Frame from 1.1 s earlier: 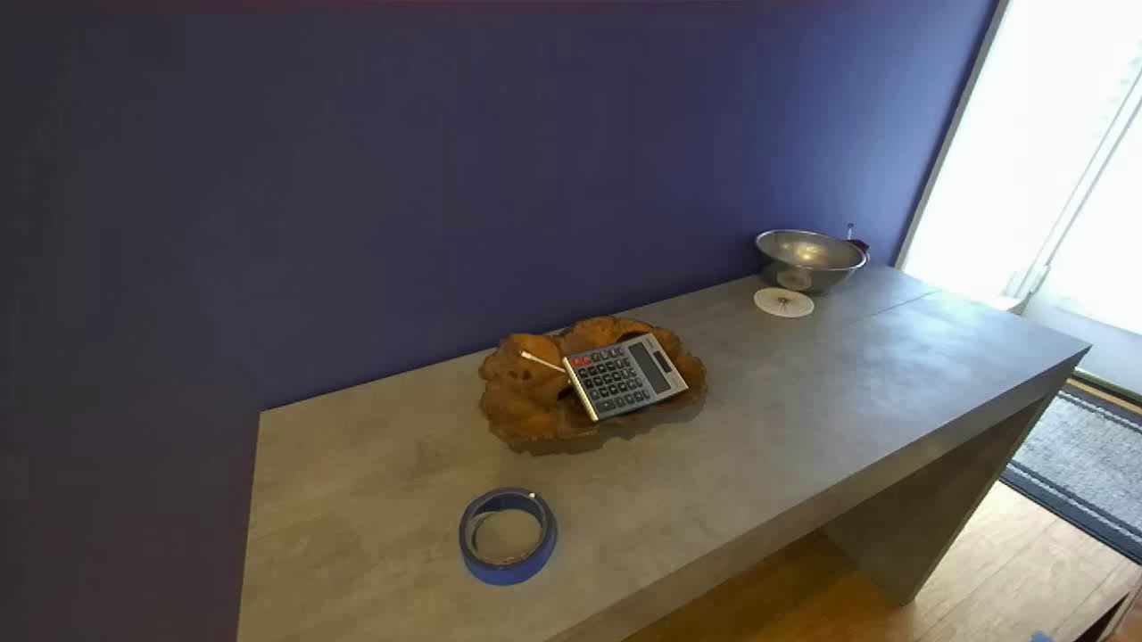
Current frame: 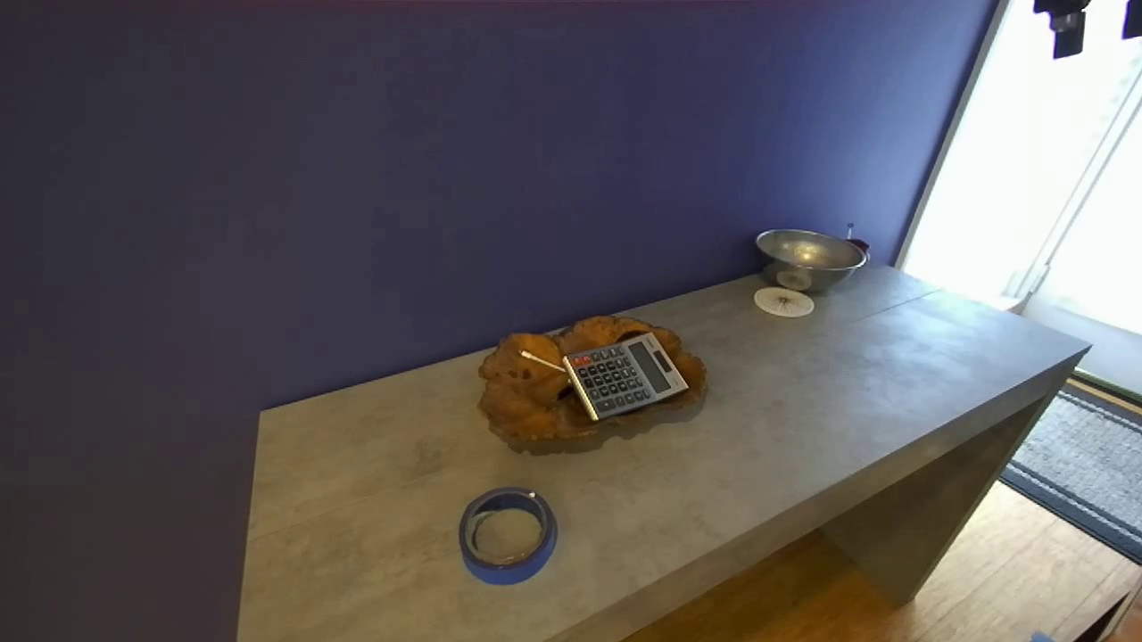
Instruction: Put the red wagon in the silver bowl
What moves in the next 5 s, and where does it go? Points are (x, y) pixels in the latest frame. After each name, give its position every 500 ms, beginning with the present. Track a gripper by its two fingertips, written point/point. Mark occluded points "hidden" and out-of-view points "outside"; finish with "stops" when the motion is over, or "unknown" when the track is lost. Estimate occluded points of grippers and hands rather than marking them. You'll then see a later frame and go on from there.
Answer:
gripper: (1133, 37)/(1067, 56) outside/(1064, 31) (1117, 29)/(1037, 34) (1010, 145)/(947, 130) (959, 244)/(908, 224) (940, 265)/(893, 245) (900, 257)/(862, 234) (878, 253)/(855, 238) (867, 259)/(849, 247) (861, 258)/(854, 254) (879, 251)/(877, 250)

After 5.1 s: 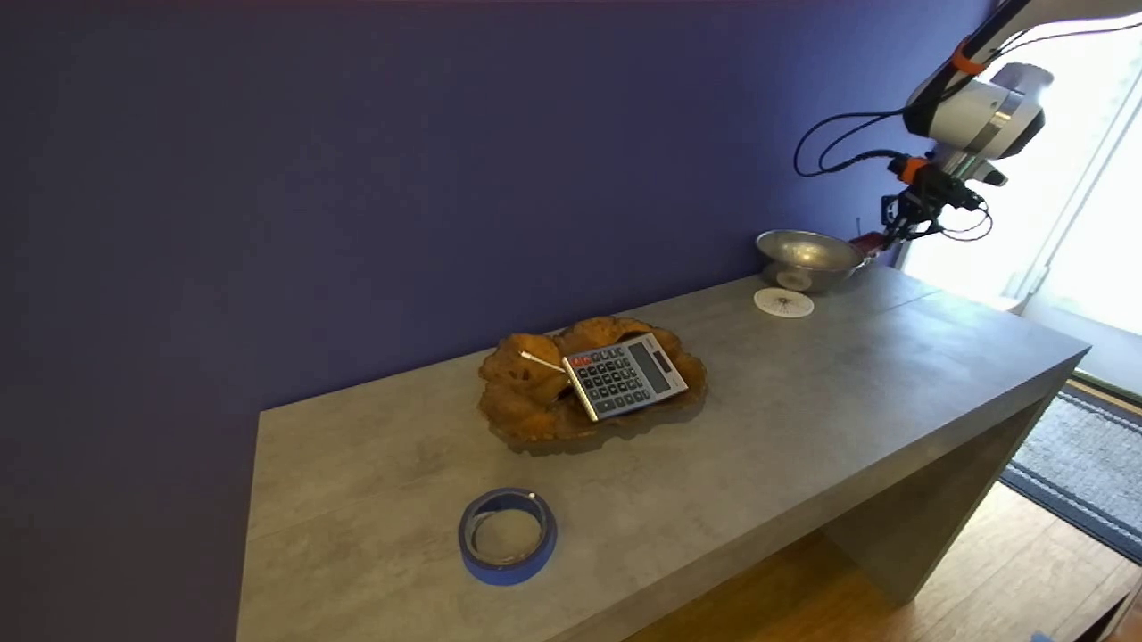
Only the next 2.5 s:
red toy wagon: (869, 244) (906, 216) (847, 205) (811, 214) (809, 243) (801, 261)
gripper: (887, 249)/(885, 248) (929, 223)/(927, 222) (852, 208)/(850, 207) (820, 216)/(818, 215) (829, 245)/(827, 244) (841, 252)/(820, 241)

